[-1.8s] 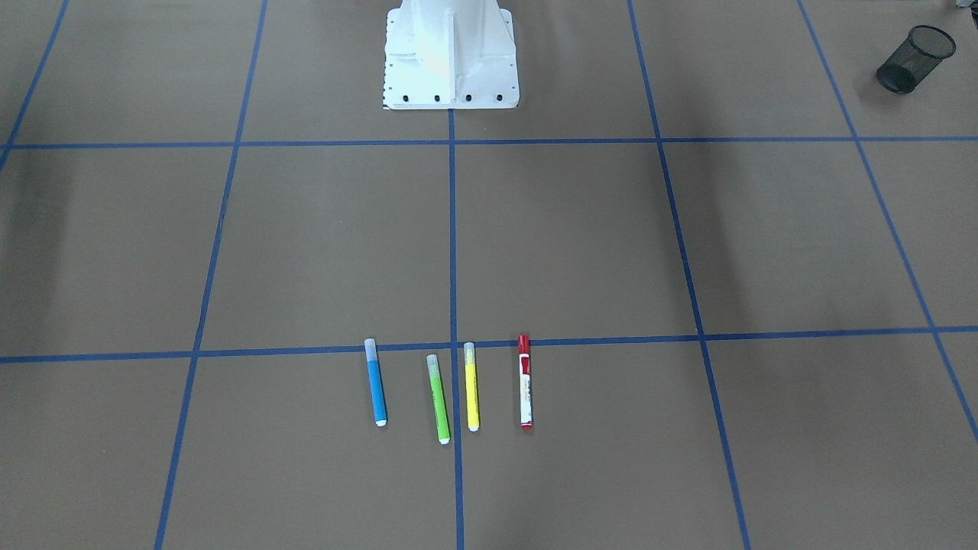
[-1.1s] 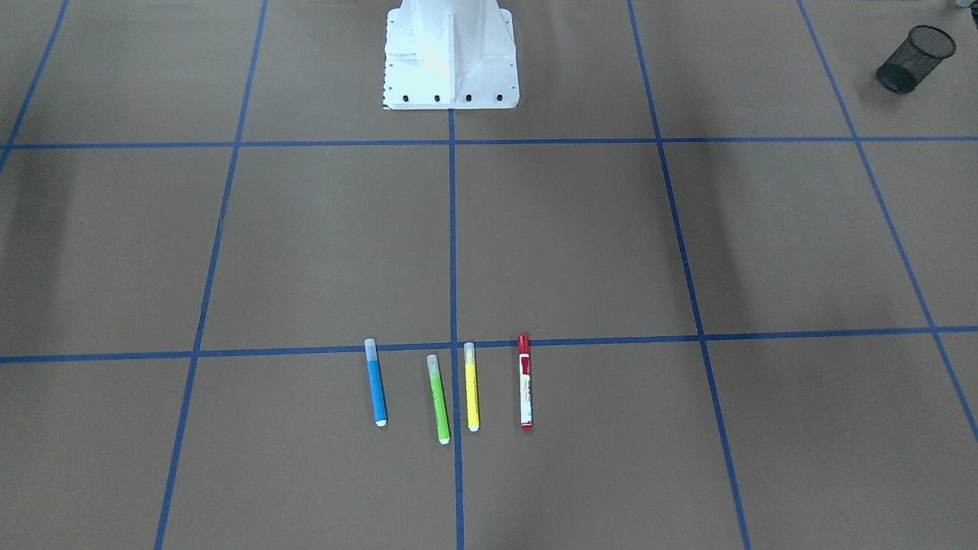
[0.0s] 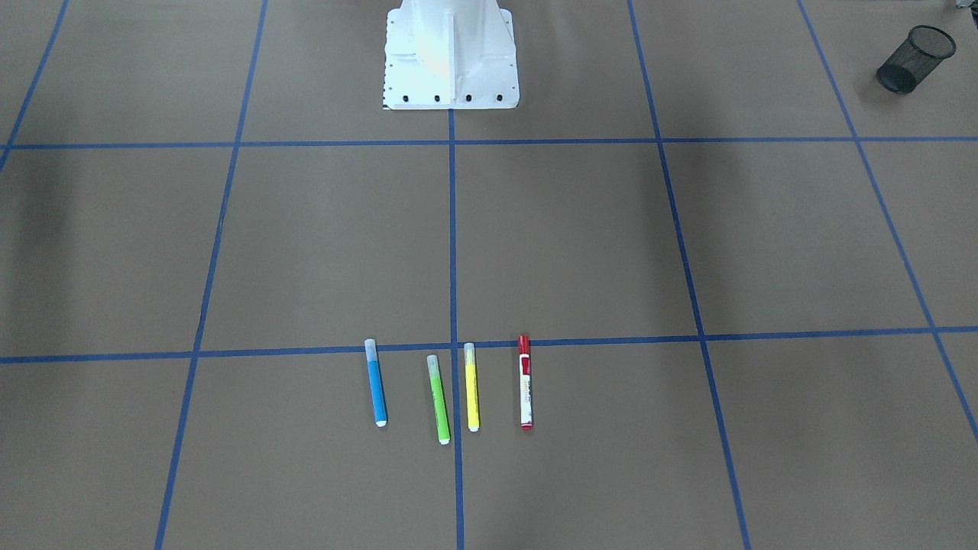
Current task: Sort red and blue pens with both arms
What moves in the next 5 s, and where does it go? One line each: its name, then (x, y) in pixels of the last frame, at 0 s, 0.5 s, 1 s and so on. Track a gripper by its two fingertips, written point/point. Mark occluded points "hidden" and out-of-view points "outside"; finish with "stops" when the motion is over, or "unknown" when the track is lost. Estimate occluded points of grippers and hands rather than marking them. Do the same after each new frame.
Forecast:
red and white marker: (524, 382) (524, 382) (524, 382) (524, 382) (524, 382) (524, 382) (524, 382) (524, 382) (530, 382) (581, 387) (632, 391)
robot's left gripper: outside outside/(931, 245) (826, 309)/(762, 298) (669, 352)/(609, 345) (599, 366)/(541, 361) (566, 365)/(512, 360) (553, 367)/(505, 362) (538, 364)/(506, 361) (531, 361)/(506, 359) (527, 362)/(517, 362) (610, 359)/(600, 361)
robot's right gripper: outside outside (78, 319)/(4, 339) (109, 319)/(36, 336) (123, 318)/(51, 336) (155, 331)/(84, 347) (167, 334)/(95, 351) (168, 335)/(97, 351) (167, 335)/(96, 351) (168, 335)/(97, 351) (229, 355)/(157, 369)

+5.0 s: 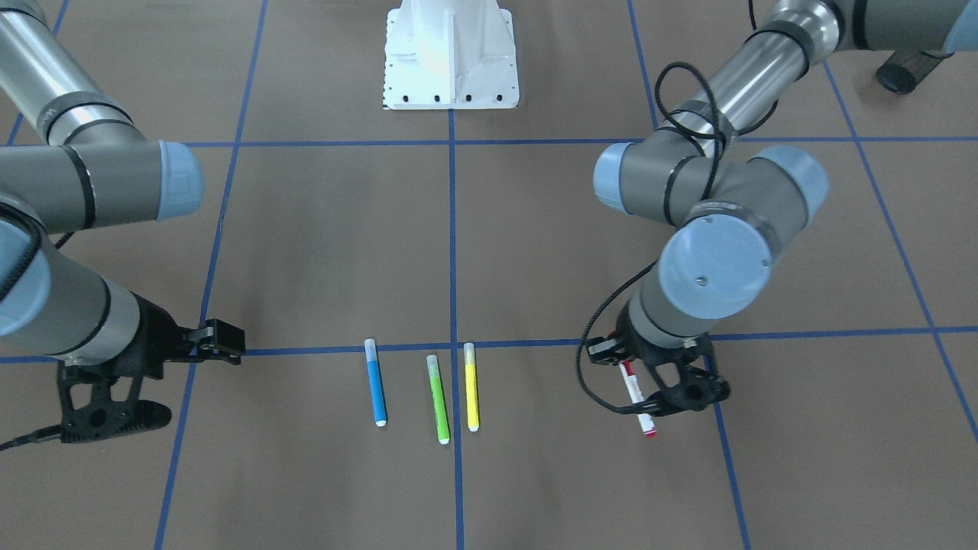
red and white marker: (636, 391) (752, 368) (802, 351) (813, 338) (814, 335) (815, 333) (816, 330) (828, 324) (839, 319) hidden hidden
blue marker: (376, 382) (376, 382) (376, 382) (376, 382) (376, 382) (376, 382) (376, 382) (369, 388) (356, 393) (300, 401) (255, 406)
robot's left gripper: (620, 357)/(609, 359) (747, 328)/(737, 331) (781, 316)/(771, 319) (791, 302)/(781, 305) (795, 296)/(785, 298) (796, 295)/(786, 298) (796, 295)/(786, 298) (795, 295)/(785, 298) (825, 289)/(815, 292) (930, 258)/(919, 260) outside
robot's right gripper: (236, 358)/(165, 372) (325, 379)/(259, 389) (382, 358)/(322, 367) (406, 362)/(351, 371) (400, 364)/(350, 372) (390, 366)/(348, 372) (385, 367)/(352, 372) (374, 370)/(364, 372) (366, 376)/(355, 378) (320, 385)/(309, 386) (250, 384)/(238, 384)

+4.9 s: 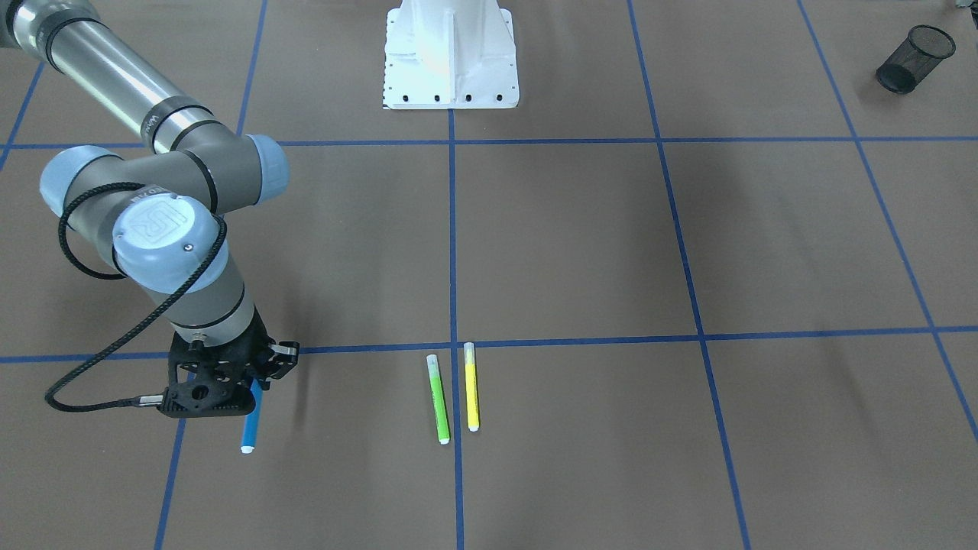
red and white marker: hidden hidden hidden hidden hidden (955, 4) (946, 3) (933, 10) (922, 18) (922, 31) (922, 45)
robot's left gripper: outside outside outside outside outside outside outside outside outside outside/(935, 10) outside/(972, 46)
robot's right gripper: (266, 385)/(253, 386) (144, 361)/(130, 363) outside outside outside outside outside outside outside outside outside

